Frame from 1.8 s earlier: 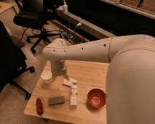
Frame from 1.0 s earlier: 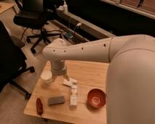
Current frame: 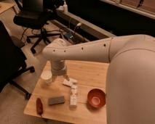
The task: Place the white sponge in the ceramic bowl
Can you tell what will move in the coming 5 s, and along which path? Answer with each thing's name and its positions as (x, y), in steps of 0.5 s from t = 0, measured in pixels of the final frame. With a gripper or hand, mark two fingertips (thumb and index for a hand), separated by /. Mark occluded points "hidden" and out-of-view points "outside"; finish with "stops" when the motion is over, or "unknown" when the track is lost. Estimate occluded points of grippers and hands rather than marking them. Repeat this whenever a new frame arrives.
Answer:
robot's right gripper: (55, 81)/(70, 79) (58, 80)/(73, 77) (65, 77)/(76, 69) (65, 78)/(73, 68) (65, 77)/(73, 67) (64, 82)/(70, 71) (66, 88)/(71, 76) (66, 88)/(71, 77) (67, 86)/(72, 76) stops

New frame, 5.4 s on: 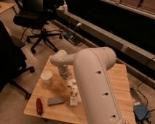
white sponge: (70, 83) (69, 84) (74, 78) (79, 71) (83, 67) (88, 70) (93, 74) (96, 79) (94, 81) (91, 82) (90, 87)
white labelled bottle: (74, 95) (74, 96) (76, 93) (79, 89) (81, 86) (82, 88) (82, 89) stops
robot's right gripper: (66, 87)/(72, 78) (68, 85)/(71, 81) (67, 73)/(67, 72) (72, 65)/(73, 64) (81, 64)/(82, 64) (85, 68)/(86, 67) (90, 71)/(91, 71) (95, 75)/(96, 74) (90, 78)/(90, 78) (89, 78)/(89, 78) (88, 82)/(88, 82)

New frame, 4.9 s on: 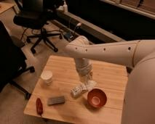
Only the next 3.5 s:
white sponge: (90, 85) (89, 96) (89, 97) (94, 98) (97, 99) (98, 101) (98, 100) (96, 100)
black office chair: (8, 62) (8, 62) (8, 62) (8, 64) (7, 69) (7, 71) stops
human hand: outside outside outside outside outside outside (15, 17)/(18, 17) (15, 11)/(18, 13)
robot's right gripper: (88, 81)/(89, 80) (87, 91)/(88, 90) (87, 92)/(87, 91) (91, 93)/(92, 93) (94, 95)/(98, 92) (91, 102)/(104, 92) (90, 101)/(104, 89) (90, 100)/(104, 89)

